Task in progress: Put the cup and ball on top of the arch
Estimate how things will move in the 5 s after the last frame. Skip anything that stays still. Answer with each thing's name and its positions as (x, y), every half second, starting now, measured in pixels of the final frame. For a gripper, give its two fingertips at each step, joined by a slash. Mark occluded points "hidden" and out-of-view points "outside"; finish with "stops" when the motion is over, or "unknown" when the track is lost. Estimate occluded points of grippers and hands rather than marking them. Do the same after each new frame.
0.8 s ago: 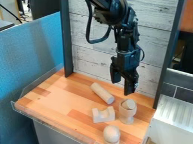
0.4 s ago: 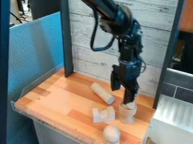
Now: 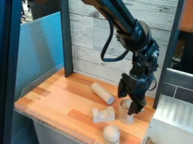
wooden cup with ball: (128, 111) (128, 111) (128, 111) (129, 109) (129, 107) (125, 109) (122, 109) (122, 102) (123, 89) (111, 88) (99, 88)
black robot gripper: (121, 96)/(131, 114) (123, 98)/(133, 115) (124, 100)/(134, 116) (124, 100)/(133, 112) (125, 100)/(134, 109) (121, 102)/(130, 111) (118, 102)/(126, 111) (117, 96)/(126, 104) (119, 84)/(128, 91) (107, 82)/(117, 90) (95, 82)/(106, 89)

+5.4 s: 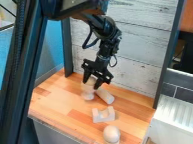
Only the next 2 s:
wooden cup with ball: (89, 88) (96, 94) (100, 96) (100, 94) (102, 94)
black robot gripper: (85, 82)/(96, 89) (91, 88)/(102, 94) (95, 90)/(106, 97) (95, 88)/(106, 95) (97, 89)/(108, 96)

